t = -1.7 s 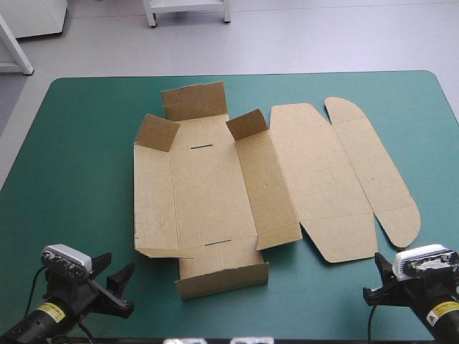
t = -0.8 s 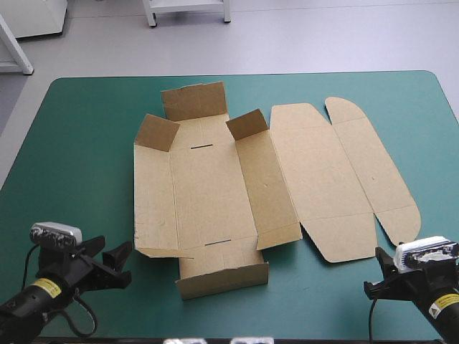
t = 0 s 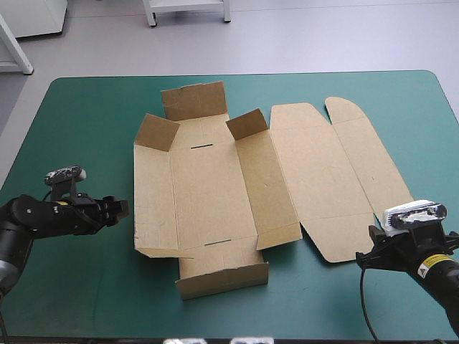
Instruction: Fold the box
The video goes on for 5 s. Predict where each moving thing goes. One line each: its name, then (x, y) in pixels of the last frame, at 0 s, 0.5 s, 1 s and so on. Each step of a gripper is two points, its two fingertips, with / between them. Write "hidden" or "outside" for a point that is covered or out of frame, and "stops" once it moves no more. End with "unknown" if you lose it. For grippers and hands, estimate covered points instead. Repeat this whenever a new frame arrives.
brown cardboard box: (267, 187) (267, 187) (267, 187) (268, 187) (272, 188) (240, 203) (242, 220) (247, 225) (251, 231) stops
left gripper: (115, 201)/(128, 207) (137, 204)/(137, 212) (158, 207)/(147, 216) (168, 205)/(163, 208) (166, 192)/(164, 194) (147, 135)/(145, 133) (196, 133)/(196, 129) (208, 138)/(208, 134) (215, 154)/(215, 150) (222, 161)/(222, 157) (222, 162)/(222, 157)
right gripper: (371, 227)/(399, 221) (371, 227)/(399, 221) (371, 227)/(399, 221) (371, 227)/(399, 221) (371, 227)/(399, 221) (368, 227)/(398, 221) (367, 226)/(397, 221) (367, 214)/(394, 210) (363, 169)/(384, 165) (361, 106)/(377, 106) (348, 96)/(363, 94)

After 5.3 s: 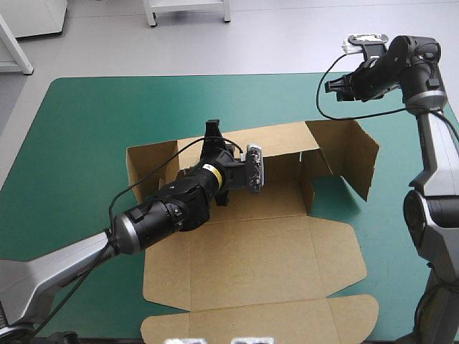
brown cardboard box: (252, 231) (253, 231) (250, 234) (248, 235) (247, 235) (247, 236) (246, 236) (247, 234) (253, 237) (261, 241) (263, 240)
left gripper: (222, 161)/(222, 157) (223, 161)/(223, 157) (223, 161)/(223, 157) (223, 161)/(223, 157) (223, 161)/(223, 157) (223, 161)/(223, 157) (223, 161)/(223, 157) (223, 160)/(223, 156) (230, 163)/(230, 158) (264, 171)/(257, 141) (260, 156)/(257, 123)
right gripper: (340, 95)/(355, 92) (331, 111)/(347, 107) (332, 126)/(347, 122) (322, 147)/(337, 139) (312, 168)/(327, 156) (307, 174)/(323, 162) (297, 171)/(316, 157) (303, 159)/(316, 153) stops

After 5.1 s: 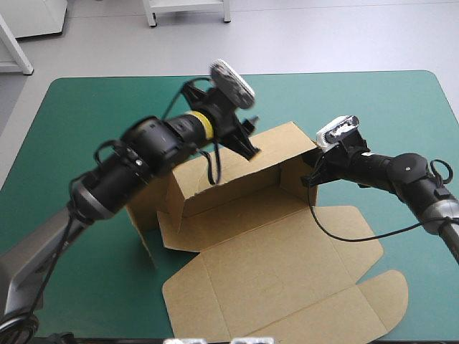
brown cardboard box: (263, 240) (265, 233) (266, 225) (269, 215) (266, 202) (264, 197) (263, 194) (263, 194) (266, 188) (271, 174) (276, 154)
left gripper: (258, 152)/(257, 119) (169, 139)/(175, 126) (83, 126)/(98, 132) (85, 128)/(99, 134) (87, 130)/(102, 137) (88, 131)/(102, 138) (89, 132)/(103, 139) (91, 132)/(105, 138) (96, 132)/(110, 139) (103, 132)/(116, 140) (115, 128)/(125, 136)
right gripper: (302, 156)/(316, 151) (306, 146)/(316, 144) (311, 136)/(317, 135) (309, 119)/(315, 118) (305, 116)/(310, 115) (318, 112)/(333, 109) (315, 119)/(338, 113) (304, 132)/(323, 127) (310, 125)/(321, 124) (318, 107)/(325, 106) (331, 86)/(336, 85)

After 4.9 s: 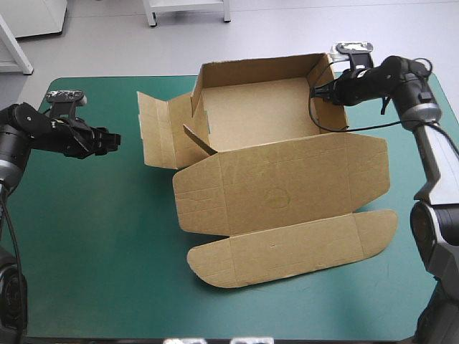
brown cardboard box: (275, 165) (278, 127) (279, 129) (283, 134) (289, 140) (291, 146) (266, 154) (253, 171) (255, 191) (253, 202) (252, 203)
left gripper: (108, 132)/(120, 140) (130, 119)/(139, 124) (160, 96)/(162, 100) (183, 89)/(183, 93) (204, 86)/(205, 91) (223, 84)/(224, 89) (209, 79)/(214, 95) (188, 95)/(203, 105) (189, 123)/(198, 125) (191, 138)/(198, 139) (187, 132)/(198, 132)
right gripper: (323, 94)/(328, 93) (350, 66)/(355, 65) (350, 66)/(355, 65) (348, 68)/(353, 67) (345, 70)/(350, 69) (341, 73)/(346, 72) (320, 82)/(325, 82) (308, 98)/(313, 97) (304, 117)/(309, 116) (301, 131)/(306, 130) (299, 128)/(310, 126)

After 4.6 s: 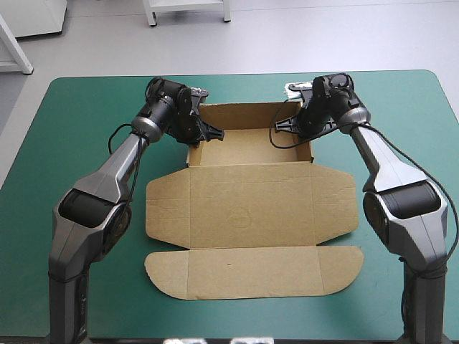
brown cardboard box: (252, 204) (251, 203) (251, 201) (251, 200) (251, 200) (254, 200) (268, 201) (282, 201) (336, 200) (386, 199) (394, 200)
left gripper: (191, 140)/(198, 142) (186, 129)/(198, 128) (180, 117)/(198, 115) (167, 112)/(191, 110) (118, 145)/(150, 152) (75, 181)/(119, 197) (72, 186)/(117, 203) (70, 192)/(114, 208) stops
right gripper: (300, 134)/(306, 133) (299, 126)/(312, 124) (298, 118)/(318, 115) (299, 109)/(325, 104) (306, 100)/(332, 95) (299, 113)/(324, 108) (309, 119)/(325, 116) (320, 124)/(327, 123) (386, 131)/(391, 131) (448, 137)/(453, 137) (455, 139)/(458, 139)

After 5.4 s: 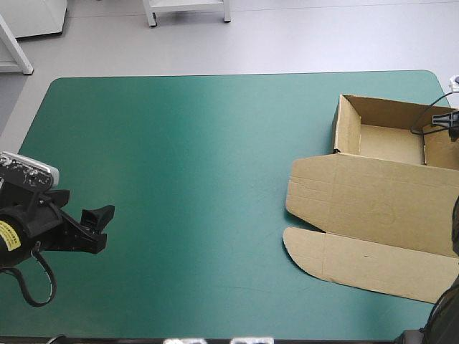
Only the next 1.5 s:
left gripper: (69, 193)/(113, 208) (35, 197)/(84, 212) (20, 226)/(64, 240) (46, 251)/(81, 268)
right gripper: (453, 138)/(458, 138) (438, 104)/(458, 102) (374, 157)/(414, 147) (368, 239)/(414, 243)

